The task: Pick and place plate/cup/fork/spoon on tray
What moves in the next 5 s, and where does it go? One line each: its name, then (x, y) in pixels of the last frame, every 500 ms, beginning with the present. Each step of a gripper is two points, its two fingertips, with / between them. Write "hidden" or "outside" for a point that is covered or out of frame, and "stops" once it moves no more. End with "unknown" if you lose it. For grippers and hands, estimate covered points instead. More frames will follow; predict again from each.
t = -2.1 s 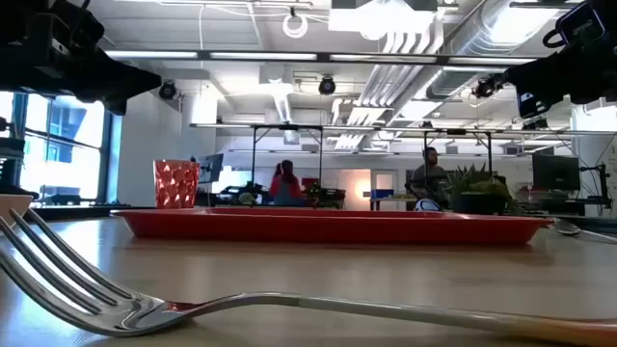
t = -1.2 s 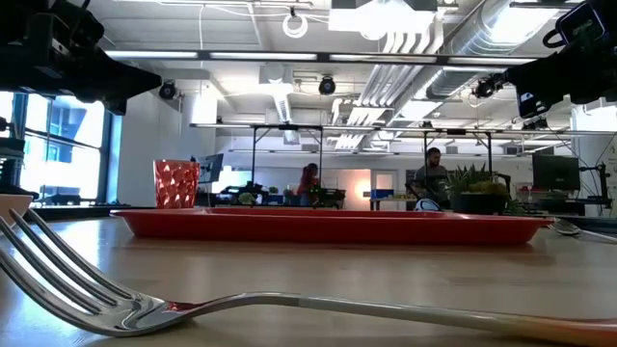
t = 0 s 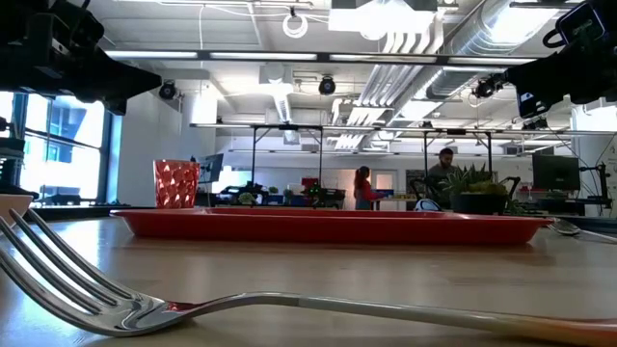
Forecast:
pink plate: (12, 210) (12, 210) (12, 210) (12, 210) (12, 210) (12, 210) (12, 210) (12, 210) (12, 210) (12, 206) (13, 192)
robot's left gripper: (160, 81)/(160, 81) (160, 81)/(160, 81) (160, 81)/(160, 81) (162, 59)/(162, 59) (172, 85)/(172, 82) (182, 95)/(188, 88) (192, 140)/(200, 132) (251, 114)/(256, 103) (159, 160)/(155, 149) (28, 183)/outside outside
robot's right gripper: (508, 75)/(508, 75) (508, 75)/(508, 75) (508, 75)/(508, 75) (493, 61)/(493, 61) (495, 31)/(495, 31) (479, 58)/(479, 58) (469, 76)/(469, 76) (462, 56)/(462, 56) (436, 81)/(437, 83) (422, 106)/(432, 115) (421, 110)/(430, 121)

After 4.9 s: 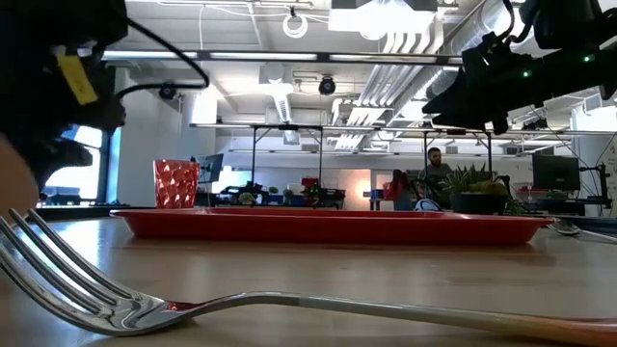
pink plate: (12, 188) (18, 210) (111, 199) (226, 179) (340, 160) (338, 178) (335, 196) (334, 210) stops
metal fork: (270, 299) (270, 299) (313, 300) (368, 301) (422, 302) stops
robot's left gripper: (5, 227)/outside outside outside (207, 138)/(207, 138) (281, 158)/(281, 158) (274, 198)/(277, 197) (280, 139)/(287, 136) (289, 109)/(295, 108) (258, 121)/(264, 121) (263, 155)/(268, 155) (256, 152)/(261, 152)
robot's right gripper: (422, 110)/(431, 121) (423, 113)/(430, 124) (427, 117)/(433, 128) (431, 124)/(436, 134) (460, 157)/(470, 162) (465, 162)/(476, 167) (467, 166)/(482, 174) (452, 157)/(462, 169) (462, 166)/(462, 166) (411, 126)/(412, 127) (429, 135)/(430, 135)

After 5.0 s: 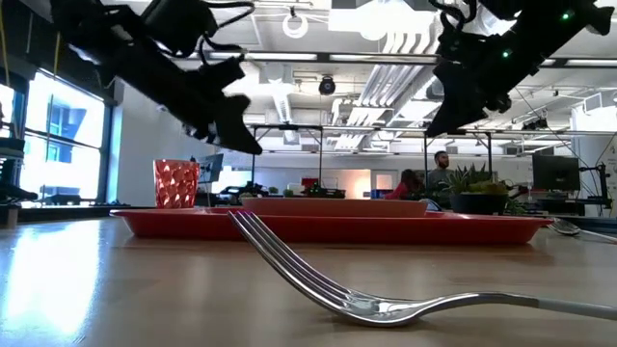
red textured cup: (176, 188) (176, 188) (176, 188) (176, 188) (173, 188) (191, 187) (216, 187) (235, 186) stops
robot's left gripper: (256, 152)/(261, 152) (210, 105)/(216, 105) (184, 145)/(193, 146) (161, 156)/(176, 158) (157, 181)/(168, 184) (196, 140)/(197, 141) (229, 143)/(229, 143) (227, 167)/(228, 168) (234, 114)/(240, 116) (268, 51)/(272, 47) (240, 73)/(243, 70)
robot's right gripper: (429, 135)/(430, 135) (435, 134)/(436, 134) (435, 134)/(436, 134) (436, 132)/(437, 132) (436, 140)/(437, 140) (436, 141)/(437, 141) (434, 141)/(435, 141) (431, 134)/(432, 135) (421, 134)/(422, 135) (417, 134)/(417, 135) (439, 107)/(440, 108)

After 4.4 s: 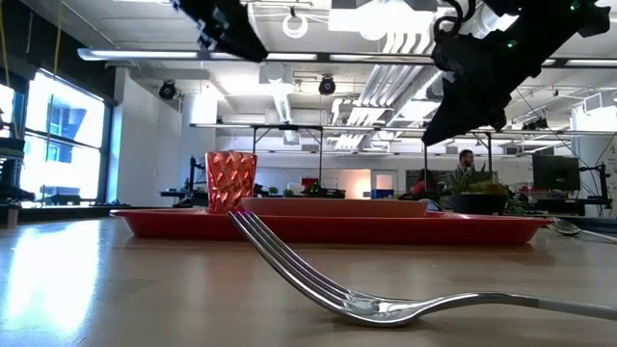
metal spoon: (581, 230) (581, 230) (581, 230) (581, 230) (581, 230) (588, 231) (605, 228) hidden (604, 227) hidden hidden
robot's left gripper: (262, 60)/(267, 57) (251, 58)/(254, 53) (272, 75)/(275, 74) outside (275, 31)/(279, 28) (245, 60)/(248, 57) (252, 61)/(255, 58) (279, 73)/(282, 70) (289, 47)/(292, 43) (290, 54)/(293, 50) (289, 56)/(292, 52)
robot's right gripper: (422, 141)/(423, 142) (427, 113)/(427, 114) (488, 117)/(490, 117) (550, 176)/(575, 175) (548, 203)/(568, 201) (571, 237)/(593, 233) (594, 226)/(615, 221) (609, 247)/outside (592, 215)/(600, 210) outside (530, 198)/(532, 197)

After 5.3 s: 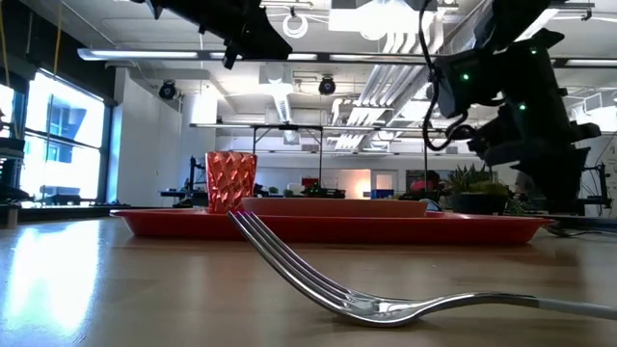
pink plate: (334, 210) (334, 210) (334, 210) (334, 210) (338, 210) (340, 210) (322, 210) (308, 210) stops
metal spoon: (577, 231) (549, 213) (521, 194) (480, 194) (447, 212) stops
robot's left gripper: (289, 56)/(292, 52) (287, 62)/(290, 58) (284, 62)/(286, 58) (280, 64)/(283, 61) (280, 61)/(283, 58) (278, 64)/(281, 61) (277, 66)/(279, 64) (279, 61)/(281, 58) (272, 49)/(274, 47) (263, 35)/(265, 31) (309, 1)/outside
robot's right gripper: (566, 212)/(571, 209) (600, 251)/(613, 247) (588, 218)/(589, 218) (453, 185)/(453, 185) (458, 228)/(460, 228) (426, 200)/(440, 204) (394, 204)/(407, 210) (405, 178)/(418, 186) (433, 145)/(449, 158) (464, 157)/(480, 169) (494, 113)/(493, 130)

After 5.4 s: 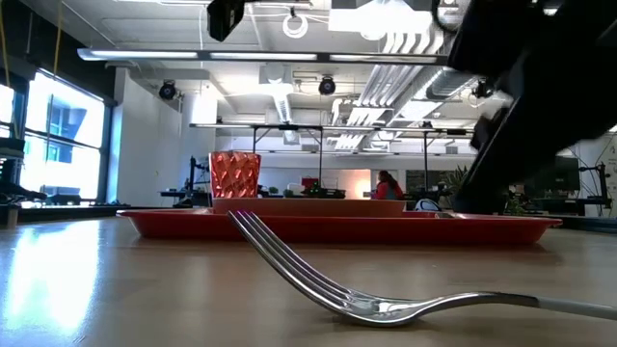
robot's left gripper: outside (313, 50)/(317, 41) (312, 40)/(316, 28) (301, 31)/(304, 17) (303, 34)/(307, 22) (309, 67)/(313, 58) (292, 90)/(296, 84) (291, 76)/(294, 72) (303, 44)/(304, 43) (308, 32)/(311, 27) (313, 28)/(323, 8)
robot's right gripper: (476, 187)/(462, 202) (516, 224)/(483, 238) (609, 307)/(514, 287) (565, 197)/(482, 202) (615, 332)/(531, 298) (555, 319)/(536, 310) (518, 256)/(518, 256) (520, 179)/(520, 179) (523, 120)/(523, 120) (514, 126)/(514, 126) (488, 107)/(488, 107)

